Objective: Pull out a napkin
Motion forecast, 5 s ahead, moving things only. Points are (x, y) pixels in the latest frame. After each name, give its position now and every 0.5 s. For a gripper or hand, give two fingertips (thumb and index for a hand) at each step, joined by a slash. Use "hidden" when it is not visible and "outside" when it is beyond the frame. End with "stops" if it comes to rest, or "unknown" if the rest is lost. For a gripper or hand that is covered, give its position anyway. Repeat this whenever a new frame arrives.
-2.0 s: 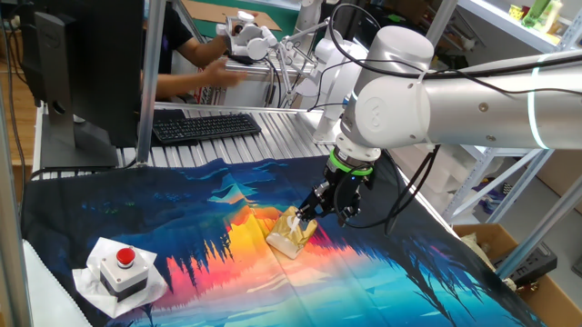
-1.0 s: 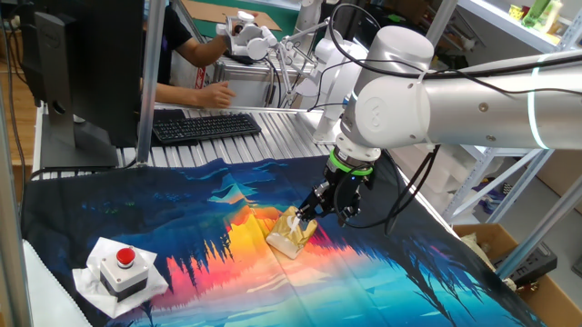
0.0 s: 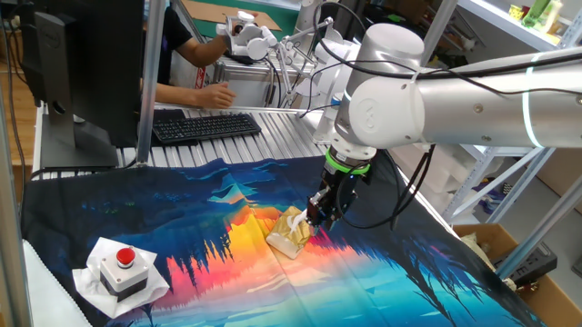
gripper: (309, 234)/(329, 227) (316, 232)/(321, 231) (319, 232)/(319, 232) (320, 226)/(320, 226) (318, 217)/(318, 217) (315, 207)/(315, 207) (312, 206)/(312, 206) (308, 206)/(308, 206) (304, 210)/(307, 209) (298, 211)/(311, 207) (292, 216)/(312, 209)

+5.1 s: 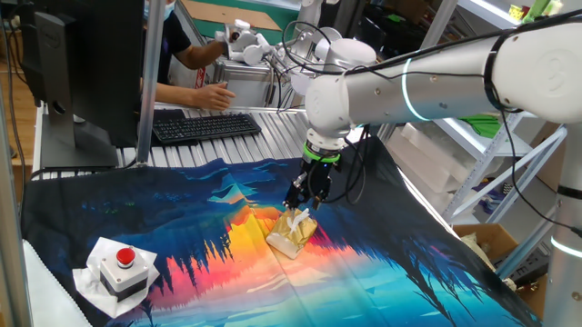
white paper napkin: (297, 220) (297, 220) (297, 220) (298, 220) (300, 219) (301, 215) (304, 208) (309, 202) (310, 199) (303, 201) (297, 211)
human hand on the right: (230, 40)/(236, 35) (230, 41)/(236, 36) (230, 41)/(236, 36) (230, 41)/(236, 36) (231, 39)/(237, 35) (232, 32)/(239, 27) (234, 24)/(241, 18) (236, 18)/(243, 13) (234, 14)/(241, 8) (228, 10)/(234, 4) (224, 10)/(231, 4)
gripper: (290, 217)/(313, 210) (291, 219)/(314, 212) (294, 220)/(309, 215) (300, 219)/(304, 218) (303, 218)/(303, 218) (307, 204)/(307, 204) (313, 190)/(313, 190) (323, 184)/(323, 184) (322, 180)/(322, 180) (314, 179)/(314, 179) (308, 188)/(308, 188)

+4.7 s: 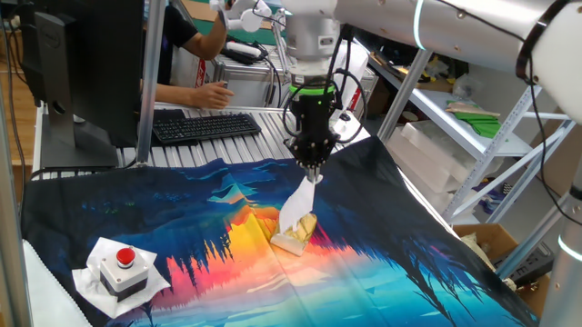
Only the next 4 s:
white paper napkin: (297, 204) (296, 215) (295, 225) (289, 235) (266, 253) (243, 271) (234, 251) (225, 232) (220, 220)
human hand on the left: (226, 83)/(234, 94) (225, 82)/(233, 93) (224, 82)/(233, 93) (224, 82)/(233, 93) (224, 81)/(232, 93) (224, 81)/(232, 93) (219, 85)/(227, 93) (214, 89)/(221, 93) (211, 92)/(218, 93)
gripper: (312, 181)/(312, 181) (307, 198)/(307, 198) (308, 207)/(308, 207) (310, 215)/(310, 215) (306, 218)/(314, 216) (304, 219)/(313, 217) (297, 220)/(322, 216) (289, 217)/(331, 211) (289, 216)/(330, 210)

